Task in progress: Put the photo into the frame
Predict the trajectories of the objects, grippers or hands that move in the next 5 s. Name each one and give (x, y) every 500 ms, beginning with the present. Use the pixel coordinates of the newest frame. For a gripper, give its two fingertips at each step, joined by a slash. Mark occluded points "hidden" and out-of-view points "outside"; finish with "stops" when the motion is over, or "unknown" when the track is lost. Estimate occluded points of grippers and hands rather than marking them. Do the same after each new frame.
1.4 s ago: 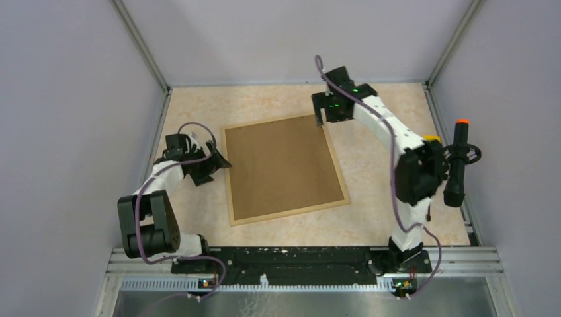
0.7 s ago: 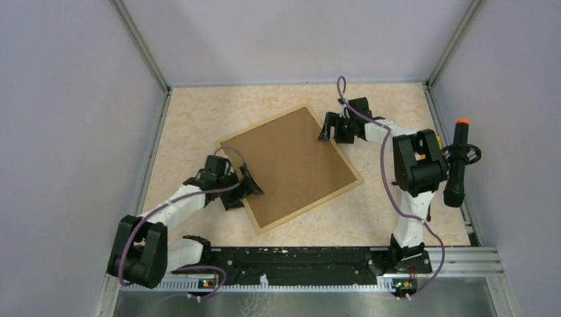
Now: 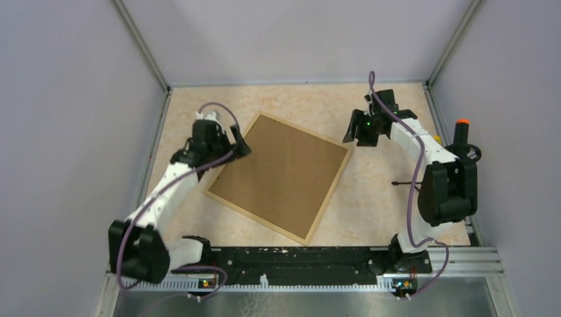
wooden picture frame with photo: (281, 173) (281, 173) (281, 173) (280, 175) (277, 178) (276, 181) (278, 180) (288, 173) (298, 173) (297, 180) (296, 181)
robot's left gripper: (230, 159)/(250, 151) (223, 157)/(241, 148) (225, 161)/(242, 153) (225, 162)/(242, 154) (225, 162)/(242, 154) (226, 162)/(243, 154) (225, 162)/(242, 154) (225, 177)/(239, 164) (246, 204)/(262, 192) (236, 200)/(252, 187) (241, 141)/(258, 133)
robot's right gripper: (343, 142)/(355, 145) (340, 163)/(346, 166) (344, 165)/(345, 166) (343, 166)/(345, 167) (334, 160)/(337, 161) (332, 161)/(337, 161) (322, 159)/(338, 159) (322, 165)/(338, 168) (307, 129)/(323, 131) (341, 148)/(360, 149) (347, 187)/(365, 193)

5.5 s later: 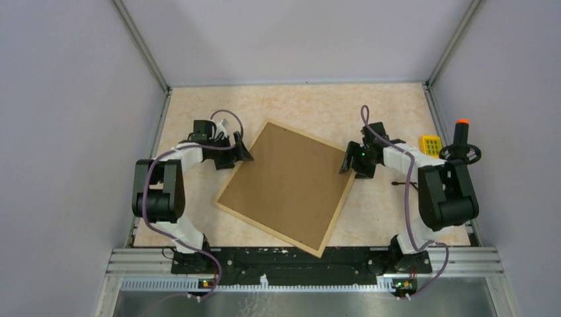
robot's right gripper: (340, 172)/(354, 177) (348, 164)/(352, 165) (350, 165)/(352, 166) (349, 162)/(351, 162) (352, 166)/(357, 167) (350, 165)/(354, 166) (350, 165)/(354, 166) (352, 165)/(355, 166) (351, 164)/(354, 165) (350, 165)/(353, 166) (347, 165)/(353, 166)

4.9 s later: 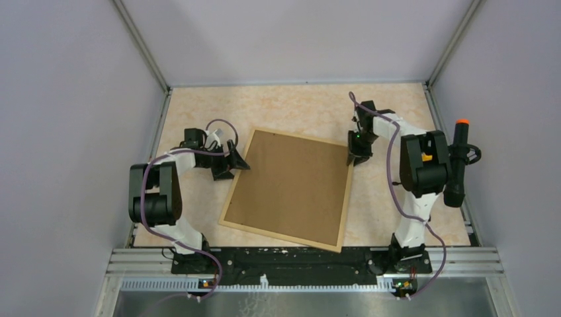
wooden picture frame with photo: (292, 186) (291, 185) (292, 185) (285, 175) (285, 175) (285, 175) (284, 172) (283, 167) (279, 147) (321, 136) (312, 144)
robot's left gripper: (236, 177)/(250, 168) (235, 176)/(250, 168) (235, 177)/(250, 169) (229, 159)/(247, 151) (266, 180)/(284, 182) (307, 206)/(322, 228) (319, 206)/(324, 228) (317, 199)/(318, 201) (309, 160)/(312, 165) (292, 120)/(296, 122) (251, 119)/(252, 117)
robot's right gripper: (347, 165)/(353, 166) (334, 162)/(352, 162) (334, 179)/(353, 179) (323, 156)/(341, 159) (337, 180)/(347, 180) (340, 181)/(340, 181) (340, 179)/(341, 179) (339, 166)/(342, 166) (374, 77)/(407, 76) (366, 101)/(397, 100) (367, 108)/(398, 107)

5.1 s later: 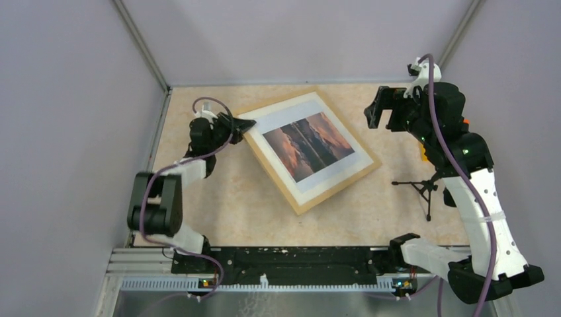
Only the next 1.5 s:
wooden picture frame with photo: (309, 147) (332, 142) (337, 138) (337, 138)
robot's left gripper: (254, 123)/(255, 121) (281, 117)/(281, 114) (254, 109)/(272, 99) (225, 62)/(252, 79)
robot's right gripper: (367, 110)/(398, 109) (367, 113)/(399, 111) (367, 120)/(398, 119) (388, 114)/(421, 108)

